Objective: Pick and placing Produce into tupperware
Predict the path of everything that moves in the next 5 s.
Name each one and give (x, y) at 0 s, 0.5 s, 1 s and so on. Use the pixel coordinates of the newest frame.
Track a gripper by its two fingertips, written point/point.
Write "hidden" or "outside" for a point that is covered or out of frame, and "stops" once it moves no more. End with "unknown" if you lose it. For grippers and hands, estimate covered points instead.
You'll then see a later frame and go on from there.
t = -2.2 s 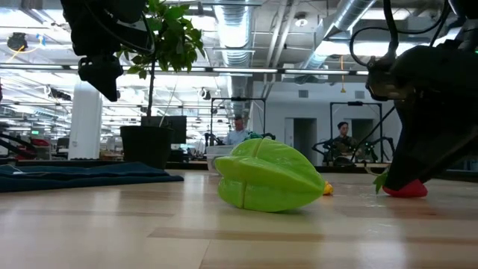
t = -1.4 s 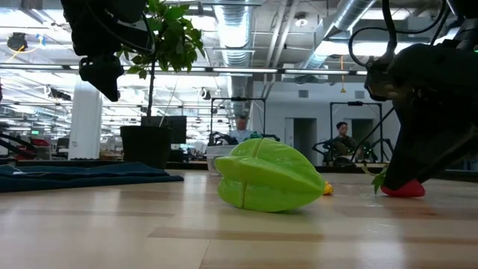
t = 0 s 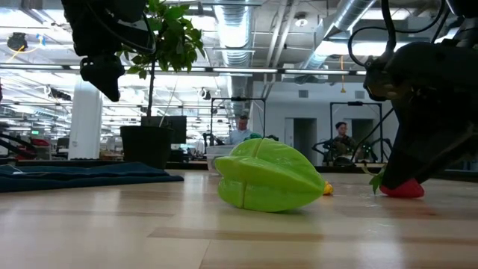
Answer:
red toy pepper with green stem: (400, 186) (400, 186) (392, 177) (373, 154) (339, 87) (316, 51) (297, 51) (288, 70) (284, 98) (280, 131) hidden
robot's left gripper: (112, 84)/(114, 101) (112, 84)/(114, 101) (112, 84)/(114, 101) (112, 84)/(114, 101) (113, 84)/(114, 101) (113, 86)/(116, 102) (117, 89)/(122, 103) (127, 100)/(133, 108) (140, 105)/(149, 108) (137, 107)/(149, 108) (140, 106)/(153, 106)
robot's right gripper: (389, 188)/(396, 194) (389, 188)/(395, 193) (386, 186)/(392, 191) (358, 153)/(366, 162) (327, 80)/(335, 91) (306, 44)/(313, 54) (287, 49)/(294, 56) (280, 65)/(286, 70) (267, 104)/(271, 108) (271, 132)/(274, 136) (272, 134)/(275, 138)

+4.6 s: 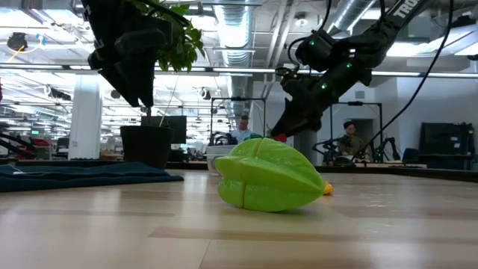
robot's left gripper: (137, 107)/(149, 107) (140, 105)/(153, 106) (146, 103)/(158, 104) (150, 100)/(166, 100) (214, 99)/(217, 89) (238, 141)/(246, 137) (241, 161)/(259, 159) (249, 171)/(269, 168) (248, 177)/(271, 174) (252, 173)/(274, 170) (260, 182)/(283, 179)
robot's right gripper: (272, 135)/(275, 138) (271, 134)/(275, 138) (280, 118)/(283, 124) (337, 75)/(336, 87) (386, 42)/(381, 56) (426, 42)/(420, 55) (462, 38)/(451, 52) (472, 30)/(460, 46) (469, 29)/(457, 45) (465, 31)/(453, 45) (461, 31)/(449, 45)

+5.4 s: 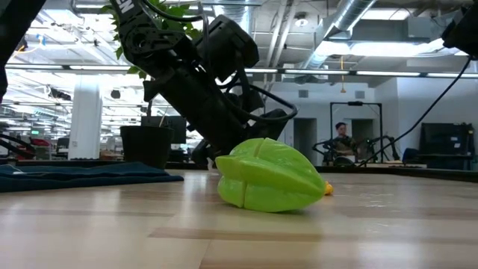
pink toy watermelon slice: hidden hidden hidden (309, 120) (284, 117) (247, 127) hidden hidden hidden hidden hidden
robot's left gripper: (258, 183)/(278, 182) (263, 183)/(272, 182) (297, 162)/(306, 158) (321, 113)/(330, 108) (288, 112)/(294, 112) (243, 132)/(247, 134) (243, 133)/(247, 135) (242, 133)/(248, 136) (248, 96)/(255, 93) (221, 26)/(221, 18) (175, 7)/outside
robot's right gripper: (461, 31)/(449, 45) (461, 36)/(449, 49) (461, 43)/(449, 54) (460, 46)/(449, 56) (460, 45)/(449, 56) (456, 44)/(445, 55) (456, 44)/(445, 55) (456, 43)/(445, 54) (455, 41)/(445, 53) (437, 40)/(433, 53) (396, 64)/(398, 75)

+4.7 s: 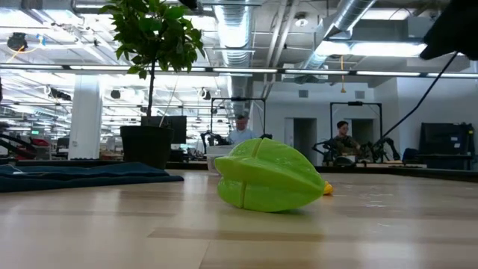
robot's left gripper: (198, 11)/(197, 4) (154, 23)/(153, 6) (133, 53)/(129, 38) (134, 53)/(130, 40) (133, 54)/(129, 41) (133, 55)/(129, 42) (131, 60)/(128, 50) (131, 60)/(128, 50) (131, 62)/(129, 52) stops
robot's right gripper: (425, 45)/(423, 58) (382, 77)/(386, 88) (339, 113)/(351, 128) (335, 136)/(350, 145) (275, 102)/(289, 117) (299, 124)/(321, 139) (307, 132)/(337, 146) (315, 142)/(343, 153) (311, 157)/(340, 169) (306, 171)/(337, 182) (316, 182)/(344, 191)

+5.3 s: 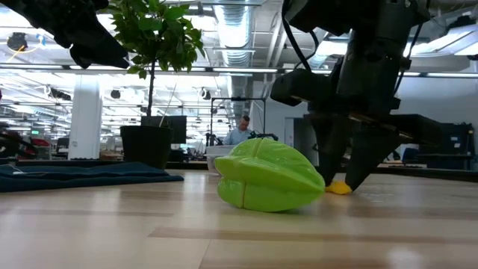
small yellow toy produce: (334, 187) (339, 186) (343, 186) (345, 186) (345, 185) (346, 185) (331, 164) (303, 110) (282, 103) (258, 109) (242, 124)
robot's right gripper: (328, 186)/(349, 191) (335, 188)/(351, 191) (349, 192)/(365, 194) (357, 194)/(374, 197) (365, 195)/(372, 196) (360, 189)/(365, 190) (343, 170)/(347, 171) (311, 116)/(314, 117) (279, 97)/(281, 98) (256, 113)/(259, 115) (244, 125)/(246, 127)

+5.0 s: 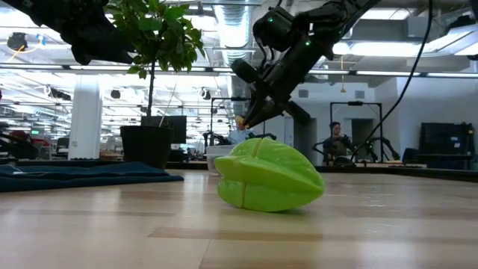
green toy starfruit: (270, 176) (270, 176) (270, 176) (270, 176) (270, 176) (270, 176) (270, 176) (270, 176) (273, 176) (288, 177) (302, 178)
robot's left gripper: (134, 60)/(135, 49) (134, 60)/(135, 50) (139, 49)/(137, 34) (162, 59)/(159, 45) (185, 72)/(179, 51) (208, 95)/(194, 70) (240, 98)/(217, 83) (242, 115)/(210, 102) (246, 175)/(214, 183) (261, 162)/(234, 161) (253, 160)/(201, 158)
robot's right gripper: (244, 125)/(246, 127) (245, 126)/(251, 130) (244, 90)/(250, 95) (296, 52)/(298, 57) (345, 50)/(346, 54) (382, 29)/(382, 35) outside/(427, 5) outside outside outside outside

